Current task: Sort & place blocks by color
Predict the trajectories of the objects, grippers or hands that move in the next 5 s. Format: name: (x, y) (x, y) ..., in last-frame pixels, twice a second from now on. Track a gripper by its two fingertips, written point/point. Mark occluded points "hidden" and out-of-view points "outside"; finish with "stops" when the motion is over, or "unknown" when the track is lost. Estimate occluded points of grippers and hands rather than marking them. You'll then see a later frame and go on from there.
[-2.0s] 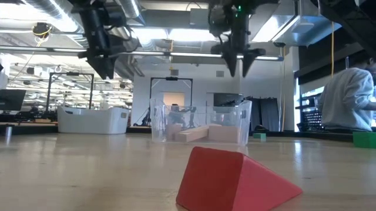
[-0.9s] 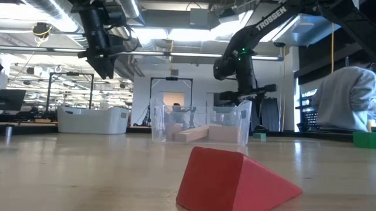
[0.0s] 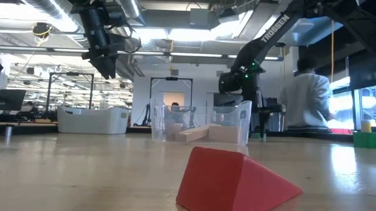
flat green block: (259, 136) (259, 136) (259, 136) (259, 136) (256, 136) (228, 117) (194, 95) (169, 74) (160, 63) stops
robot's left gripper: (109, 78)/(114, 77) (109, 78)/(114, 77) (109, 78)/(114, 77) (109, 78)/(113, 77) (109, 78)/(113, 77) (109, 78)/(113, 77) (114, 77)/(118, 75) (140, 59)/(144, 50) (148, 61)/(154, 53) (152, 58)/(158, 50) (154, 59)/(158, 53)
robot's right gripper: (249, 139)/(261, 139) (250, 139)/(263, 139) (249, 140)/(262, 140) (250, 140)/(263, 140) (253, 140)/(259, 139) (234, 131)/(239, 130) (202, 104)/(205, 102) (172, 77)/(174, 76) (163, 68)/(165, 67) stops

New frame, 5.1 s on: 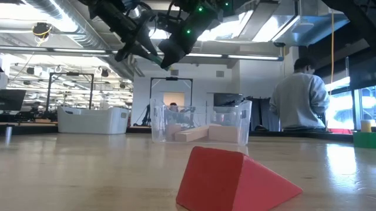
flat green block: (158, 62) (158, 63) (141, 67) (86, 58) hidden hidden hidden hidden hidden hidden hidden
robot's left gripper: (154, 58)/(157, 54) (155, 57)/(157, 55) (145, 64)/(146, 62) (92, 54)/(92, 50) outside outside outside outside (40, 67)/(39, 57) (96, 26)/(95, 17) (120, 24)/(120, 19)
robot's right gripper: (162, 67)/(164, 65) (162, 67)/(165, 65) (164, 53)/(168, 50) (177, 24)/(180, 24) (186, 33)/(188, 32) (187, 34)/(190, 33) (187, 34)/(190, 33) (214, 22)/(216, 24) (235, 18)/(236, 26) (288, 46)/(290, 54) (333, 89)/(346, 89)

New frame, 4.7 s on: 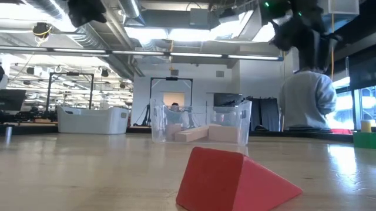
thick green block: (365, 139) (365, 139) (365, 139) (365, 139) (362, 139) (323, 120) (252, 77) (229, 56) (225, 51) (222, 46) (220, 41)
robot's left gripper: (105, 20)/(105, 12) (128, 27)/(127, 21) (131, 30)/(130, 23) (131, 30)/(130, 23) (131, 30)/(130, 23) (131, 33)/(131, 26) (132, 37)/(132, 33) (164, 39)/(161, 41) (177, 41)/(173, 45) stops
robot's right gripper: (308, 65)/(317, 68) (342, 107)/(357, 105) (357, 132)/(374, 131) (354, 148)/(374, 148) (356, 149)/(373, 149) (310, 133)/(319, 134) (239, 76)/(242, 77) (219, 55)/(221, 57) (216, 49)/(217, 52) (210, 35)/(211, 40) (210, 35)/(211, 39)

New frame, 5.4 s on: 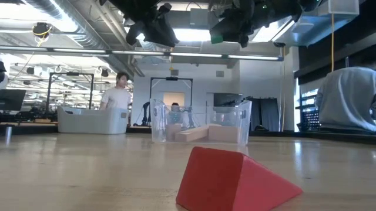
thick green block: (219, 36) (218, 34) (218, 34) (218, 34) (219, 36) (220, 38) (219, 37) (219, 37) (219, 37) (216, 28) (215, 24)
robot's left gripper: (178, 41)/(175, 45) (178, 41)/(175, 45) (178, 41)/(175, 45) (178, 41)/(175, 45) (173, 45)/(171, 49) (170, 48)/(168, 52) (175, 44)/(168, 52) (175, 43)/(167, 53) (175, 43)/(167, 53) (189, 27)/(181, 38) (205, 14)/(201, 26)
robot's right gripper: (210, 34)/(211, 39) (210, 31)/(210, 37) (210, 28)/(210, 35) (210, 30)/(211, 36) (210, 31)/(211, 37) (212, 34)/(212, 40) (212, 34)/(212, 40) (211, 33)/(212, 40) (211, 33)/(212, 39) (210, 29)/(210, 35) (208, 17)/(207, 25)

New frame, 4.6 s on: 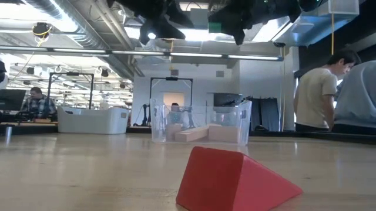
thick green block: (216, 26) (214, 23) (213, 20) (213, 19) (213, 17) (208, 19) (185, 19) (142, 12) hidden hidden hidden
robot's left gripper: (192, 26)/(185, 37) (206, 11)/(202, 23) (215, 5)/(212, 19) (218, 9)/(215, 22) (217, 16)/(216, 24) (214, 20)/(213, 27) (195, 18)/(194, 23) (157, 24)/(156, 22) (47, 11)/outside outside outside
robot's right gripper: (209, 23)/(209, 30) (207, 17)/(207, 25) (207, 13)/(206, 20) (206, 10)/(206, 18) (206, 9)/(206, 17) (206, 6)/(206, 20) (232, 27)/(233, 35) (247, 46)/(247, 51) (250, 46)/(247, 51) (243, 34)/(240, 41) (240, 29)/(237, 35)

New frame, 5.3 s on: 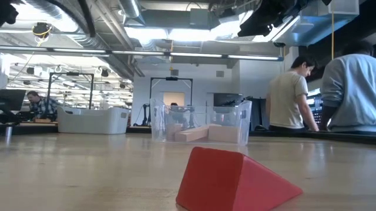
red triangular block: (233, 182) (233, 182) (233, 182) (233, 182) (233, 182) (233, 182) (233, 182) (233, 182) (230, 183) (215, 177) (189, 159)
robot's left gripper: outside outside (68, 40)/(66, 32) (105, 47)/(107, 46) (106, 44)/(106, 42) (109, 39)/(104, 36) (106, 36)/(101, 33) stops
robot's right gripper: (240, 29)/(237, 35) (240, 28)/(238, 36) (241, 27)/(237, 34) (248, 8)/(237, 15) outside (257, 20)/(223, 48) (282, 81)/(227, 105) (314, 142)/(224, 156) (292, 201)/(215, 188) outside/(207, 207) (208, 191)/(194, 189)

